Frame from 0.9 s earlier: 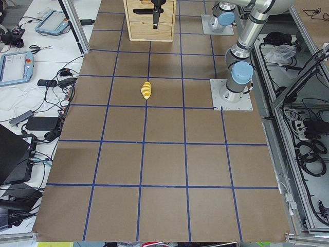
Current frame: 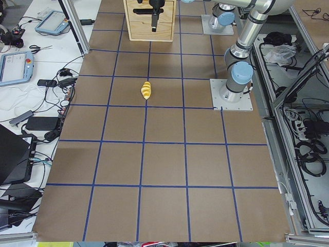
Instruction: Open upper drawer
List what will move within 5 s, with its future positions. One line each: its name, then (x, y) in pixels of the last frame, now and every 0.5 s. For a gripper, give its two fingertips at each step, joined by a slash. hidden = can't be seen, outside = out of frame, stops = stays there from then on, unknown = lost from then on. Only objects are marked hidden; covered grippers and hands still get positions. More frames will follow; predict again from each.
black gripper: (154, 32)/(154, 30) (153, 33)/(153, 31) (151, 33)/(151, 31) (150, 34)/(150, 32) (145, 31)/(145, 29) (139, 27)/(139, 25) (142, 23)/(142, 21) (145, 23)/(145, 21) (147, 25)/(147, 23) (149, 26)/(149, 24) (149, 29)/(149, 27)

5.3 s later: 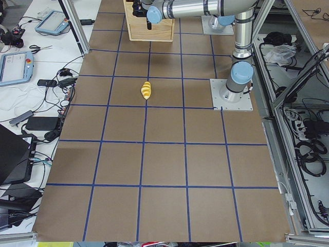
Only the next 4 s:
wooden drawer with black handle: (150, 11) (150, 13) (150, 15) (149, 17) (149, 20) (149, 22) stops
black gripper: (150, 30)/(150, 28) (148, 33)/(148, 30) (147, 35)/(147, 33) (146, 38)/(146, 36) (146, 41)/(146, 38) (145, 42)/(145, 40) (145, 44)/(145, 42) (149, 41)/(149, 39) (155, 37)/(155, 34)

